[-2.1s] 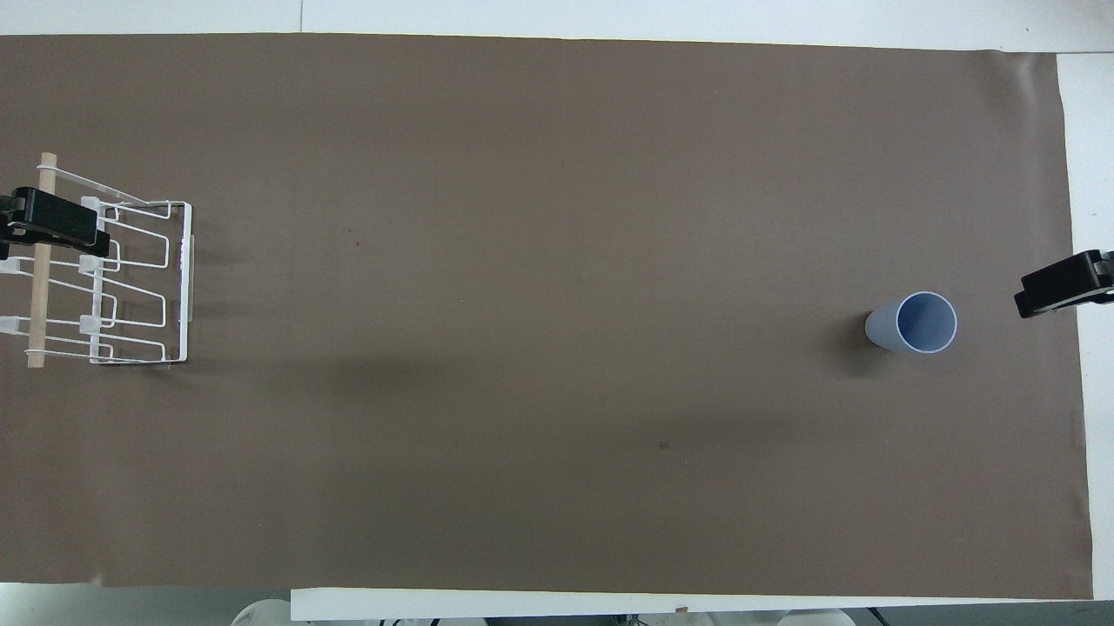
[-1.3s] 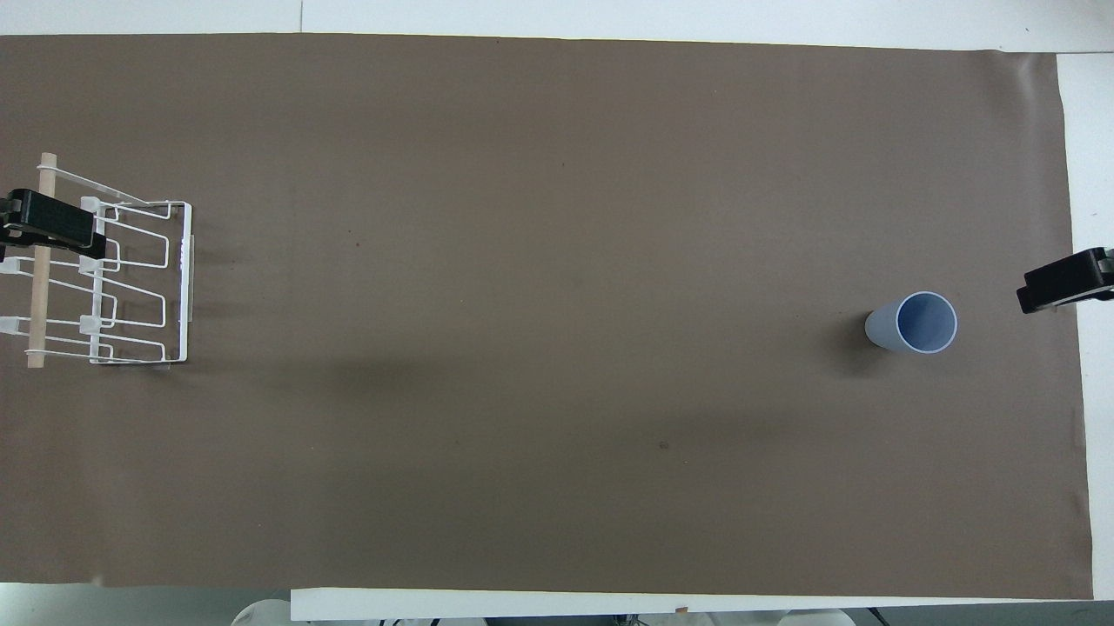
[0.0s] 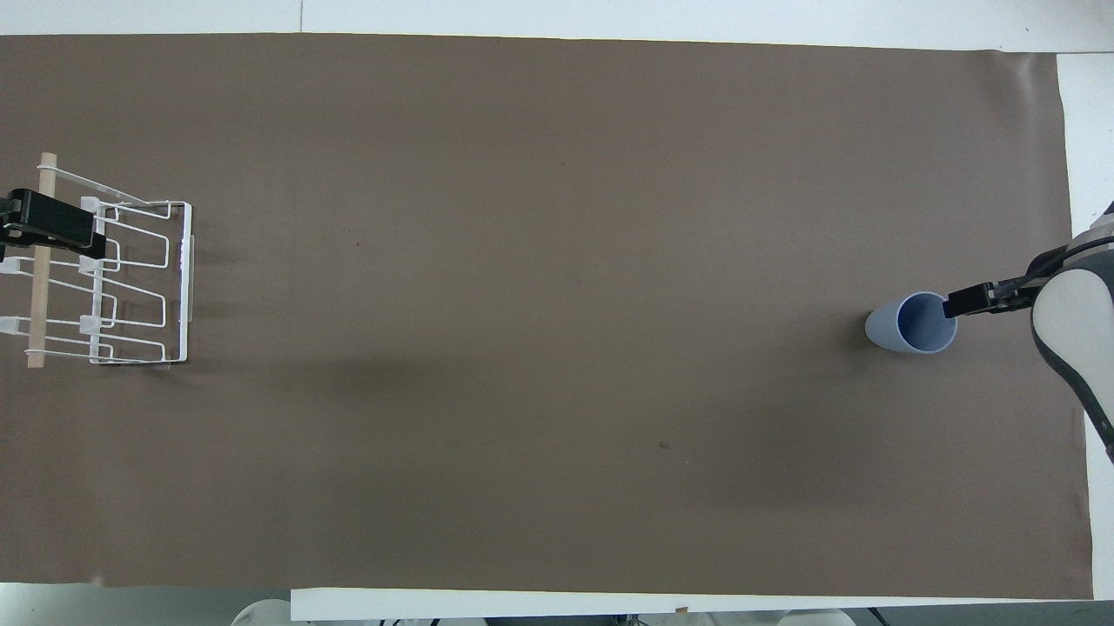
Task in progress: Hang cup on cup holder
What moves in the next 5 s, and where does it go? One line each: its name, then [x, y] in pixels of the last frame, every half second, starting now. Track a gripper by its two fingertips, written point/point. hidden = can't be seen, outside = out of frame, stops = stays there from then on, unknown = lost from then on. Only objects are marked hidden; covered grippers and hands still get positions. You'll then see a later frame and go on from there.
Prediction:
blue cup: [912, 323] [912, 323] [911, 325] [903, 328] [837, 326] [675, 303] [527, 271] [473, 276] stops
robot's left gripper: [92, 246]/outside [92, 246]/outside [92, 246]/outside [92, 246]/outside [88, 268]/outside [131, 272]/[35, 305] [297, 239]/[247, 323] [347, 210]/[335, 310] [424, 231]/[411, 327] [463, 235]/[452, 307] [464, 234]/[455, 305]
robot's right gripper: [1008, 303]/[948, 309] [986, 313]/[930, 321] [959, 319]/[929, 325] [935, 325]/[932, 326] [867, 321]/[864, 322] [696, 314]/[695, 313] [538, 286]/[536, 284] [500, 299]/[498, 297] stops

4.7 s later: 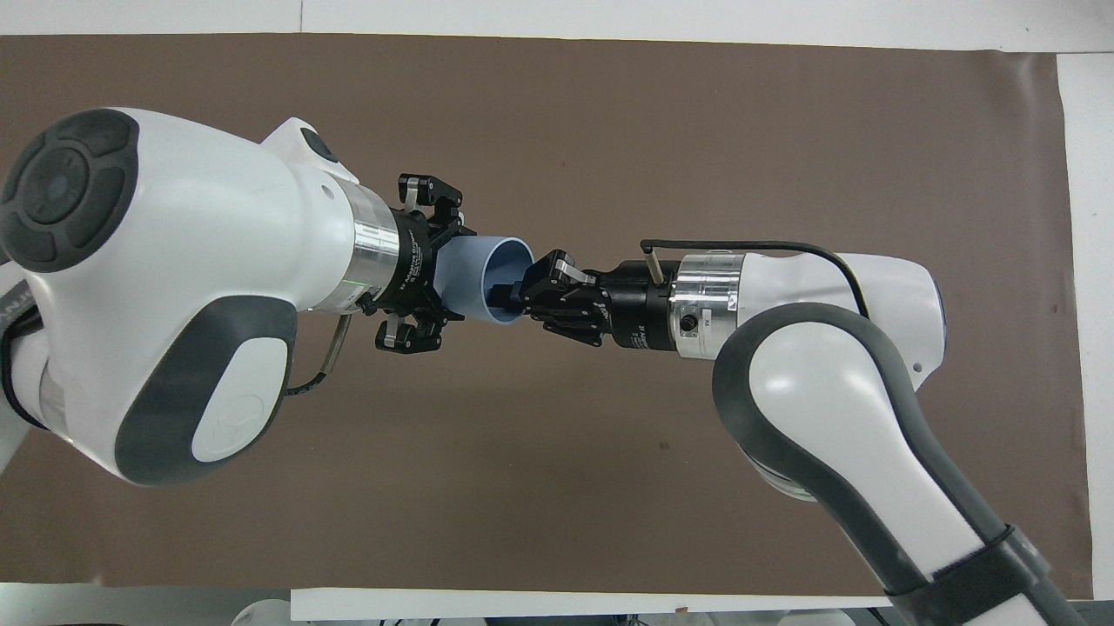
blue cup: [470, 277] [465, 277] [336, 254] hidden [75, 177] [57, 177] [70, 186] [116, 209] stops
robot's left gripper: [464, 235]/[454, 307] [462, 237]/[452, 309] [316, 212]/[303, 281] [164, 172]/[135, 233] [79, 154]/[55, 213] [22, 139]/[4, 199] [47, 157]/[32, 215] [54, 152]/[39, 225] [55, 150]/[39, 225] outside [73, 177]/outside
robot's right gripper: [499, 299]/[497, 297] [511, 285]/[498, 267] [602, 244]/[574, 192] [710, 234]/[659, 213] [992, 222]/[908, 222] outside/[1032, 263] [1108, 294]/[1005, 307] [1111, 299]/[1007, 312] [1112, 314]/[1010, 327] outside/[1013, 323] outside/[1012, 316]

